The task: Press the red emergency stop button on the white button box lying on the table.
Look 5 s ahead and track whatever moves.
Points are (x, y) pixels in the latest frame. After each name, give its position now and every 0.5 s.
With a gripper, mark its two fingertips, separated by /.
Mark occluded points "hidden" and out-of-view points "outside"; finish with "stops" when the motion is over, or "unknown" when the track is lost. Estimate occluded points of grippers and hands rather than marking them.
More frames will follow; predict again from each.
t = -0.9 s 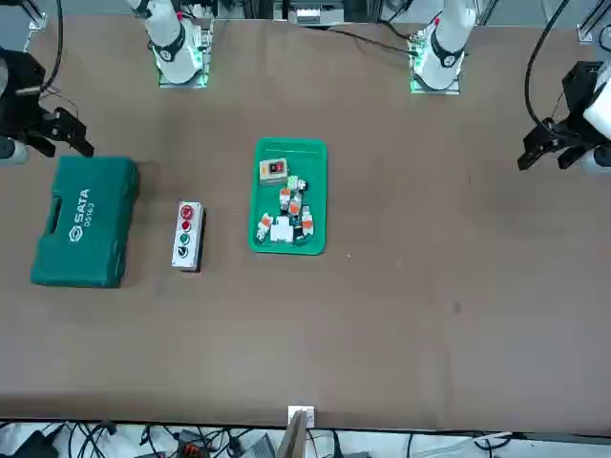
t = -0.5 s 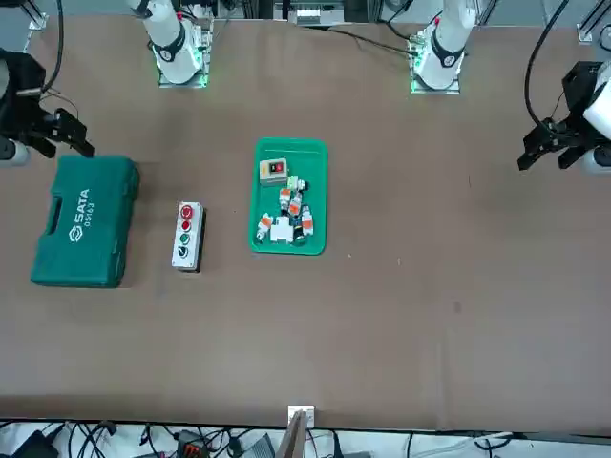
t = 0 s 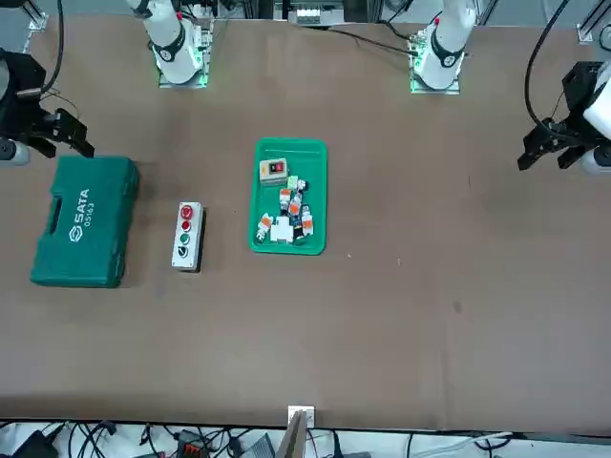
left gripper: (92, 156)/(52, 156) (95, 156)/(55, 157) (95, 155)/(57, 155) (90, 157)/(70, 157) (92, 163)/(86, 163) (114, 166)/(111, 168) (150, 186)/(147, 187) (173, 201)/(170, 203) (185, 207)/(182, 209) (188, 210)/(185, 212) (189, 212)/(186, 214)

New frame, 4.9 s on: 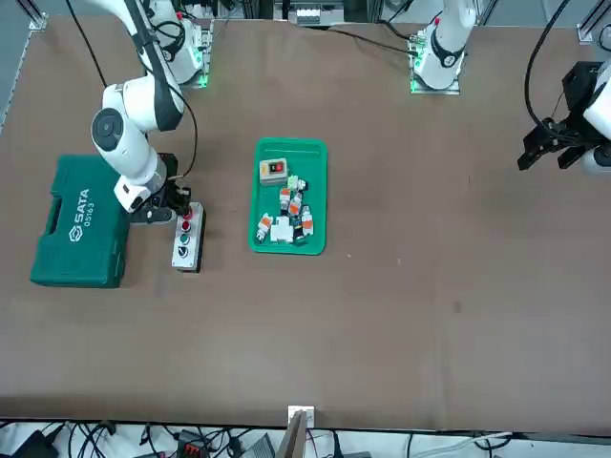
left gripper: (189, 212)/(186, 214) (189, 211)/(186, 213) (190, 212)/(187, 214) (190, 212)/(187, 214) (190, 212)/(187, 214) (190, 212)/(187, 214) (190, 213)/(187, 215) (188, 206)/(185, 208) (173, 201)/(170, 203) (151, 200)/(148, 202) (121, 194)/(102, 193)

